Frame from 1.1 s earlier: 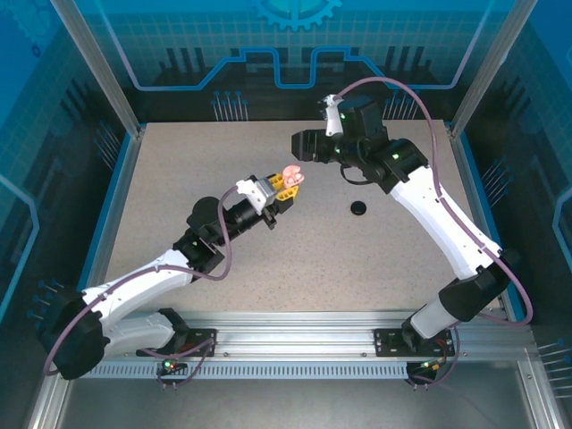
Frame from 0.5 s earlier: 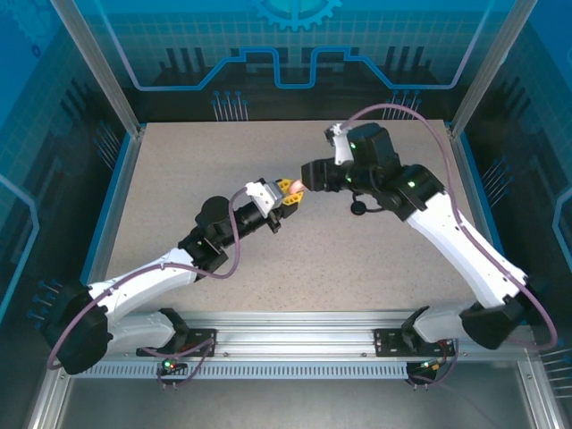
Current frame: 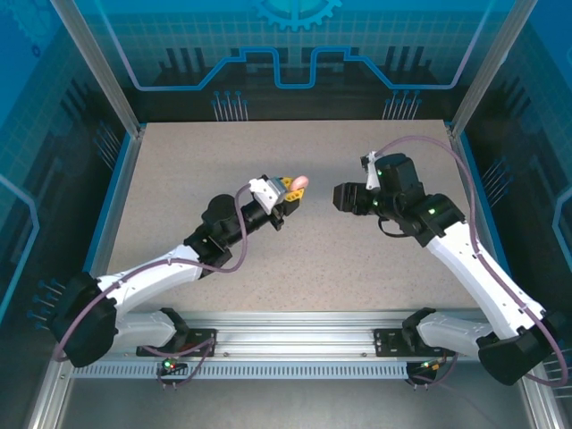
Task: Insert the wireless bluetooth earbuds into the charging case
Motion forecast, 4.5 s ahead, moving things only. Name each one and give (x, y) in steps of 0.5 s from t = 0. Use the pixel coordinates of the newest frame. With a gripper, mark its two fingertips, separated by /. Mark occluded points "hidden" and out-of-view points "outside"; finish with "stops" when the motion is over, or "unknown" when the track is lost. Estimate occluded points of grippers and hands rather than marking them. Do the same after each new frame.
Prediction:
pink earbud charging case: (299, 183) (306, 193) hidden hidden (293, 208) stops
robot's left gripper: (297, 183)/(301, 189) (301, 202)/(305, 205) (309, 195)/(313, 196) (297, 204)/(302, 204) (275, 208)/(290, 206) (231, 179)/(261, 178) (201, 189)/(234, 194) (191, 205)/(222, 207) (185, 198)/(215, 198) (187, 199)/(216, 199)
robot's right gripper: (338, 193)/(359, 194) (344, 222)/(365, 225) (352, 221)/(372, 226) (355, 219)/(376, 224) (355, 211)/(377, 216) (366, 191)/(399, 197) (389, 194)/(422, 197) (378, 208)/(410, 208) (374, 202)/(405, 200) (374, 201)/(404, 199)

